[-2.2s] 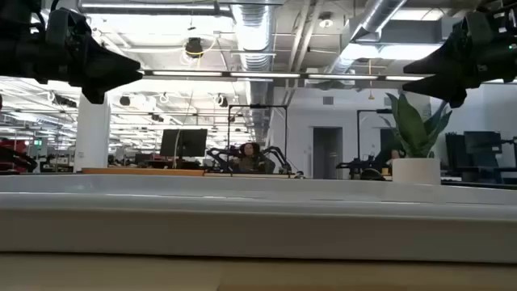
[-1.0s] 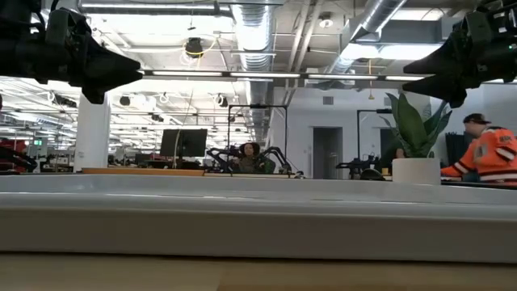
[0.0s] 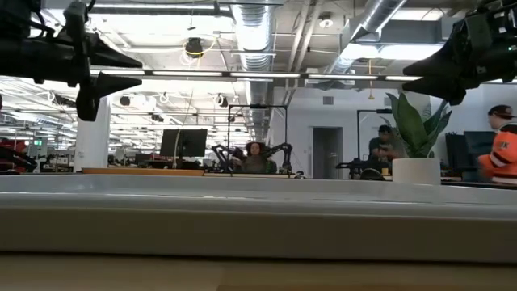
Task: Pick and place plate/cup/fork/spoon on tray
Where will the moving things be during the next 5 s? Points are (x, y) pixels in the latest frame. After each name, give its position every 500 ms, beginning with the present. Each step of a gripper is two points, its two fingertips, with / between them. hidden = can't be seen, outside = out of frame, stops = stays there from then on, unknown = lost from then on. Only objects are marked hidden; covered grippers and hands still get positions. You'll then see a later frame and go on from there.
robot's left gripper: (141, 82)/(142, 68) (135, 28)/(130, 11) outside outside outside outside outside outside outside outside outside
robot's right gripper: (402, 73)/(403, 88) (403, 45)/(402, 73) outside outside outside outside outside outside outside outside (477, 9)/(477, 10)

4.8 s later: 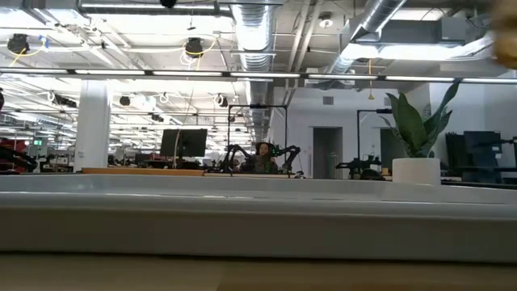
amber faceted cup: (509, 34) (365, 44) (304, 49) (286, 48) (278, 44) (277, 44) (275, 44) (279, 47) (280, 48) (273, 44) (274, 41)
robot's left gripper: outside (262, 7)/outside (273, 44)/(271, 10) (278, 26)/outside (284, 32)/outside (283, 37)/outside (287, 20)/outside (297, 40)/outside (296, 38)/outside (289, 36)/outside (288, 33)/outside
robot's right gripper: outside (384, 33)/(384, 35) (317, 51)/(318, 53) (300, 48)/(301, 50) (294, 48)/(295, 50) (292, 47)/(293, 49) (285, 41)/(286, 43) (293, 51)/(294, 53) (289, 44)/(289, 46) (285, 41)/(285, 44) (284, 40)/(285, 43)

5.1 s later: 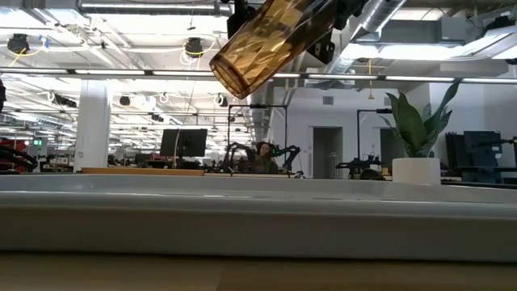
amber faceted cup: (275, 40) (282, 47) (288, 53) (293, 60) (261, 102) (229, 143) (217, 160) (219, 159) (223, 158) (228, 158) (224, 139)
robot's left gripper: (288, 34)/outside (285, 36)/outside (285, 39)/outside (282, 45)/(287, 6) (276, 51)/(282, 19) (258, 52)/(260, 22) (189, 19)/outside (152, 41)/(154, 12) (154, 118)/(142, 96) (186, 149)/(177, 142) (209, 157)/(209, 154)
robot's right gripper: (284, 40)/(285, 43) (284, 39)/(284, 45) (283, 38)/(284, 45) (277, 20)/(277, 39) outside/(291, 15) outside/(330, 16) (295, 76)/(289, 91) (288, 70)/(282, 88) (294, 38)/(289, 62) (287, 34)/(285, 60) (285, 31)/(285, 58)

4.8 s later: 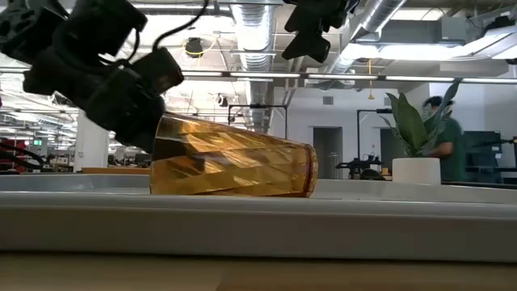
amber faceted cup: (229, 158) (215, 111) (178, 118) (141, 125) (130, 127) stops
robot's left gripper: (203, 166)/(200, 163) (197, 103)/(197, 103) (142, 91)/(142, 91) (131, 110)/(131, 110) (128, 110)/(128, 110) (126, 104)/(126, 104) (123, 109)/(123, 109) (124, 111)/(126, 108) (131, 84)/(141, 73) (112, 96)/(131, 97) (94, 130)/(117, 132)
robot's right gripper: (285, 32)/(285, 59) (294, 11)/(292, 41) outside/(318, 7) outside/(322, 8) outside/(322, 9) stops

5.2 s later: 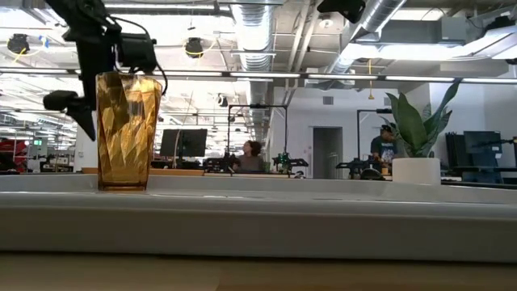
orange plate: (143, 172) (143, 172) (143, 172) (157, 172) (179, 167) (196, 99) (205, 20) (177, 2) (151, 7) (133, 53) (117, 109)
robot's left gripper: (94, 140)/(117, 141) (86, 164)/(110, 163) (82, 174)/(105, 174) (101, 182)/(103, 182) (133, 165)/(133, 165) (161, 105)/(161, 105) (171, 28)/(171, 28) outside outside (4, 48)/(4, 48) (8, 133)/(8, 133)

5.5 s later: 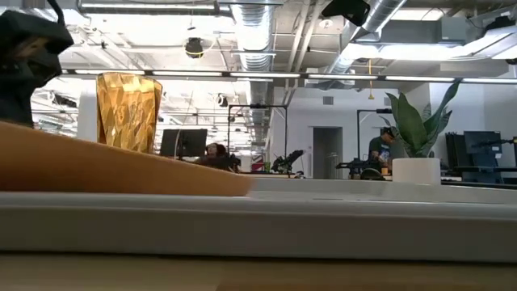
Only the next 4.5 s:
orange plate: (101, 166) (111, 169) (111, 171) (111, 174) stops
robot's left gripper: (35, 159)/(35, 159) (33, 179)/(33, 179) (12, 188)/(27, 182) (4, 179)/(42, 161) outside/(22, 129) outside outside (206, 24)/(222, 6) (207, 27)/(224, 10) (207, 28)/(223, 11)
robot's right gripper: outside/(325, 16) outside/(325, 16) outside/(325, 16) outside/(325, 15) outside/(324, 15) (312, 59)/(327, 75) (305, 132)/(323, 139) (296, 171)/(316, 176) (303, 187)/(315, 189) (310, 179)/(310, 179)

